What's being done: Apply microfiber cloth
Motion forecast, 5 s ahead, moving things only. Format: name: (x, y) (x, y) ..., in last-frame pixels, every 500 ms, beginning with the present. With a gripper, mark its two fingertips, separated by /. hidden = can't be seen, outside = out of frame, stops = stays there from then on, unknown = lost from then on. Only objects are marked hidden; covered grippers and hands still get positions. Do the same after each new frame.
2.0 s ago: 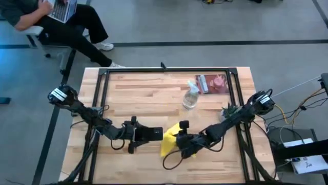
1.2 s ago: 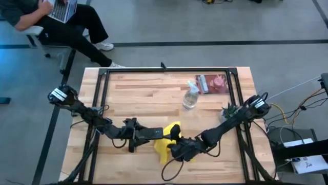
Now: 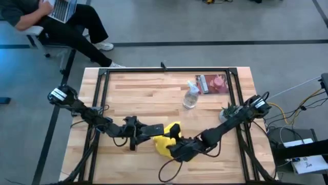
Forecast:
black smartphone: (150, 131) (151, 131) (153, 134) (155, 132) (158, 130) (155, 124) (152, 115) (150, 107) (152, 107) (152, 111) (153, 126)
left gripper: (146, 131)/(145, 134) (146, 131)/(145, 134) (149, 133)/(148, 136) (151, 131)/(152, 134) (154, 129)/(155, 132) (150, 124)/(152, 127) (147, 116)/(150, 119) (146, 109)/(148, 112) (146, 109)/(149, 112) (146, 113)/(149, 116) (147, 126)/(149, 129)
right gripper: (162, 135)/(166, 147) (173, 133)/(173, 145) (169, 133)/(170, 140) (170, 130)/(172, 137) (170, 127)/(173, 133) (174, 128)/(172, 136) (167, 116)/(166, 121) (159, 105)/(160, 106) (156, 107)/(156, 111) (160, 117)/(155, 127) (174, 121)/(167, 134)

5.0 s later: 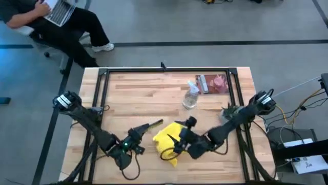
black smartphone: (153, 126) (155, 128) (156, 130) (158, 131) (160, 133) (163, 131) (168, 128) (176, 130) (178, 130) stops
left gripper: (147, 126)/(149, 129) (150, 128)/(152, 131) (153, 130)/(154, 133) (153, 132)/(155, 135) (154, 134)/(156, 137) (153, 132)/(156, 138) (150, 130)/(155, 143) (157, 140)/(160, 153) (161, 140)/(164, 148) (159, 141)/(159, 143) (161, 137)/(162, 139)
right gripper: (174, 121)/(167, 134) (171, 124)/(166, 136) (168, 126)/(166, 137) (168, 128)/(166, 136) (167, 129)/(167, 134) (169, 128)/(170, 132) (177, 125)/(178, 128) (185, 129)/(184, 132) (188, 129)/(187, 132) (189, 129)/(187, 132) (185, 128)/(184, 131)

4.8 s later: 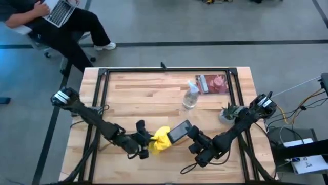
black smartphone: (179, 132) (176, 132) (174, 132) (173, 132) (170, 132) (168, 132) (168, 132) (169, 136) stops
yellow microfiber cloth: (160, 140) (172, 135) (174, 134) (166, 138) (170, 135) (168, 132) (158, 138) (158, 137) (163, 140) stops
left gripper: (156, 139)/(156, 141) (169, 133)/(170, 136) (172, 133)/(173, 136) (163, 139)/(163, 142) (168, 135)/(168, 137) (166, 131)/(167, 133) (157, 140)/(157, 143) (156, 139)/(157, 142) (163, 143)/(163, 145) (157, 138)/(157, 141) (157, 139)/(157, 142)
right gripper: (187, 128)/(186, 132) (182, 128)/(181, 131) (181, 128)/(179, 131) (179, 128)/(178, 131) (177, 127)/(176, 131) (175, 127)/(175, 131) (174, 127)/(173, 131) (172, 129)/(173, 132) stops

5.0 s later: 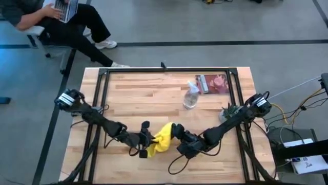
black smartphone: (168, 136) (167, 136) (167, 135) (164, 137) (161, 134) (159, 136) (158, 139) (157, 138) (154, 128) (150, 123) (148, 125)
yellow microfiber cloth: (161, 139) (161, 138) (159, 137) (155, 137) (153, 141) stops
left gripper: (157, 139)/(157, 142) (158, 139)/(158, 142) (154, 136)/(154, 139) (153, 135)/(153, 137) (151, 134)/(149, 142) (151, 136)/(148, 144) (149, 143)/(148, 145) (149, 142)/(148, 144) (146, 133)/(145, 135) (145, 133)/(143, 135) (142, 132)/(141, 134)
right gripper: (171, 129)/(171, 132) (171, 129)/(171, 132) (172, 130)/(172, 133) (170, 132)/(171, 135) (166, 131)/(166, 134) (164, 133)/(165, 136) (165, 136)/(166, 139) (165, 134)/(168, 141) (161, 142)/(166, 146) (153, 150)/(156, 155) (148, 147)/(151, 153)

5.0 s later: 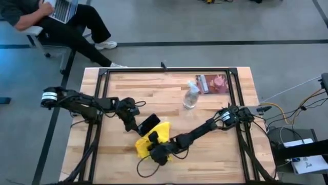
black smartphone: (148, 125) (149, 125) (150, 127) (151, 128) (152, 128) (153, 128) (155, 127) (157, 127) (160, 128) (157, 143) (156, 138)
yellow microfiber cloth: (153, 141) (157, 136) (157, 137) (157, 137) (157, 137) (157, 136) (157, 135) (158, 133) (159, 139) (161, 135) (168, 134)
left gripper: (142, 132)/(141, 134) (143, 132)/(142, 134) (144, 133)/(143, 135) (146, 133)/(145, 135) (147, 134)/(146, 136) (148, 133)/(147, 135) (149, 133)/(148, 135) (149, 134)/(148, 136) (152, 134)/(151, 136) (149, 148)/(148, 150) (151, 145)/(150, 147)
right gripper: (148, 147)/(151, 153) (156, 135)/(157, 137) (155, 135)/(156, 137) (154, 136)/(155, 138) (152, 136)/(154, 138) (149, 135)/(151, 137) (147, 134)/(148, 136) (155, 120)/(156, 122) (151, 131)/(152, 133) (168, 121)/(169, 124) (175, 132)/(175, 134)

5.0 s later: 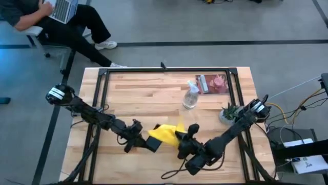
black smartphone: (156, 138) (156, 130) (157, 130) (158, 126) (159, 120) (161, 121) (161, 122) (160, 123) stops
yellow microfiber cloth: (168, 134) (162, 140) (161, 136) (163, 136) (165, 137) (178, 135) (187, 133) stops
left gripper: (151, 145)/(150, 147) (151, 138)/(150, 140) (152, 138)/(151, 140) (153, 134)/(152, 136) (155, 129)/(154, 131) (156, 129)/(155, 131) (155, 130)/(154, 132) (154, 130)/(153, 132) (153, 131)/(152, 133) (151, 127)/(152, 130) (149, 122)/(151, 125)
right gripper: (175, 132)/(175, 134) (160, 134)/(160, 136) (159, 125)/(159, 127) (162, 130)/(162, 132) (165, 137)/(166, 139) (180, 134)/(180, 136) (188, 131)/(189, 133) (183, 132)/(184, 134) (178, 132)/(179, 135) (176, 131)/(177, 136) (174, 129)/(174, 137)

